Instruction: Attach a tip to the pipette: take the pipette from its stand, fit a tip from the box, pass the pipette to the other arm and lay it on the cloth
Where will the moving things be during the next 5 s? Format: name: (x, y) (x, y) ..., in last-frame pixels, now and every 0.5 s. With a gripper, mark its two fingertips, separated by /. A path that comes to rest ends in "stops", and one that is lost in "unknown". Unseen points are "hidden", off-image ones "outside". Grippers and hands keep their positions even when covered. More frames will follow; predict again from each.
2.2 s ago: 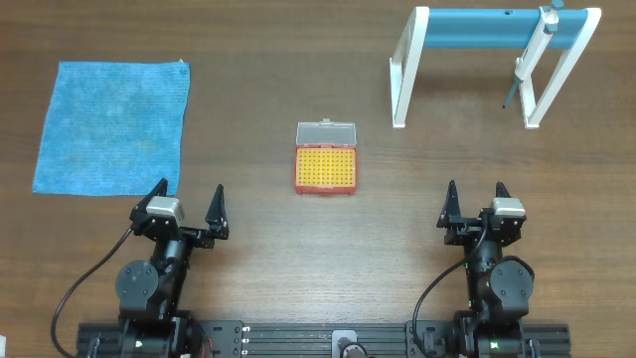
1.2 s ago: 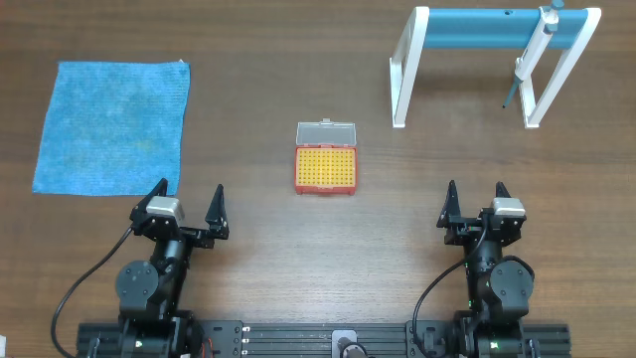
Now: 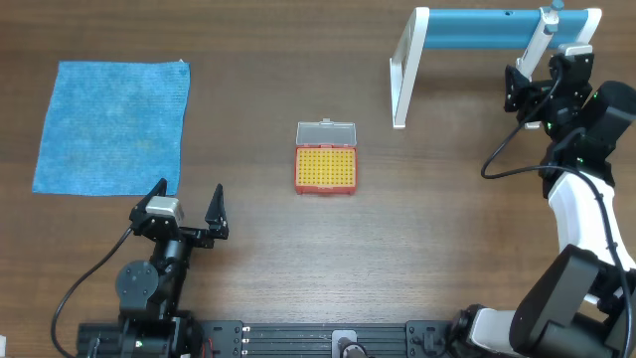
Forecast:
white and blue pipette: (535, 50) (535, 50) (535, 50) (538, 45) (541, 36) (431, 76) (321, 117) (322, 120) (321, 124) (322, 122) (330, 102)
yellow pipette tip: (324, 166) (324, 166) (324, 166) (324, 166) (324, 166) (324, 166) (324, 166) (324, 166) (324, 166) (324, 163) (324, 147)
robot's right gripper: (511, 65)/(551, 62) (514, 58)/(540, 57) (521, 55)/(536, 55) (525, 54)/(533, 54) (543, 37)/(551, 37) (305, 96)/(308, 90) (315, 125)/(318, 120) (317, 130)/(320, 126) (317, 132)/(320, 128) (317, 132)/(320, 128) (317, 99)/(320, 93)

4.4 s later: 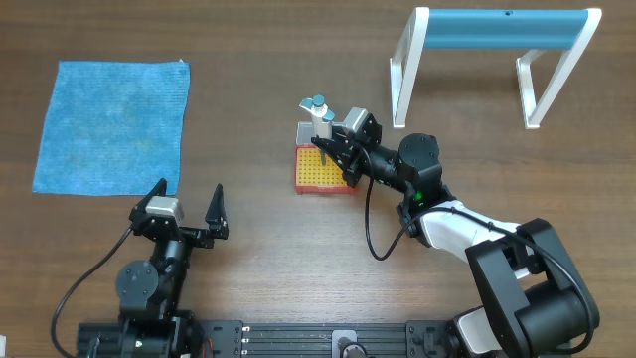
white and blue pipette: (321, 126) (328, 106) (333, 94) (332, 94) (328, 98) (322, 106) (319, 113) (311, 106) (288, 97) (240, 102) (174, 113)
yellow pipette tip: (324, 166) (324, 150) (322, 151) (314, 167) (307, 177) (303, 190) (301, 194) (297, 186) (285, 179) (245, 189) (171, 201)
robot's left gripper: (166, 176)/(218, 182) (166, 176)/(218, 182) (166, 176)/(218, 182) (158, 169)/(191, 168) (240, 24)/(254, 45) (333, 75)/(317, 136) (332, 94)/(328, 109) (331, 95)/(328, 107) (287, 51)/(286, 58) (255, 66)/(260, 64) (143, 77)/(153, 76)
robot's right gripper: (317, 134)/(320, 129) (314, 108)/(317, 103) (321, 111)/(325, 105) (321, 106)/(324, 101) (314, 122)/(316, 116) (308, 124)/(310, 120) (306, 131)/(308, 125) (301, 149)/(311, 108) (344, 121)/(363, 103) (366, 134)/(400, 129) (461, 165)/(512, 163)

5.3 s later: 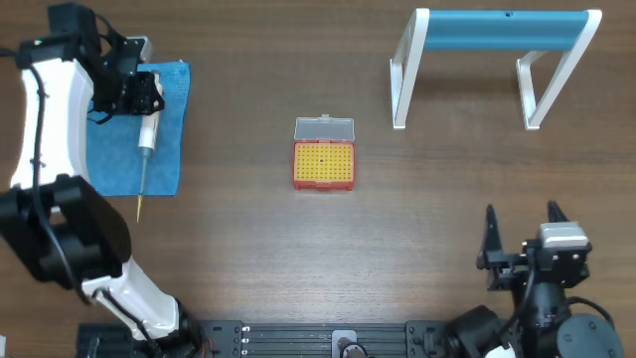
white and blue pipette: (149, 127) (147, 120) (145, 112) (144, 111) (144, 113) (144, 113) (143, 113) (141, 112) stops
yellow pipette tip: (139, 208) (139, 194) (139, 181) (139, 178) (138, 179) (138, 179) (137, 179) (134, 179) stops
robot's left gripper: (151, 94)/(160, 93) (134, 67)/(143, 67) (143, 76)/(151, 76) (144, 79)/(153, 79) (142, 76)/(152, 76) (144, 83)/(157, 83) (130, 84)/(170, 82) (50, 29)/(114, 30) outside/(84, 216) (113, 161)/(186, 172) (156, 176)/(209, 178)
robot's right gripper: (490, 206)/(545, 204) (443, 179)/(488, 178) (428, 184)/(470, 180) (428, 184)/(470, 180) (429, 183)/(471, 179) (429, 182)/(472, 179) (425, 188)/(466, 184) stops

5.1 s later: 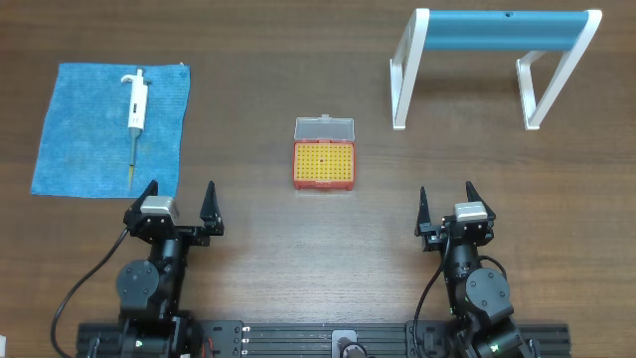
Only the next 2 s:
robot's right gripper: (425, 188)/(466, 184) (441, 183)/(494, 183) (462, 182)/(514, 186) stops

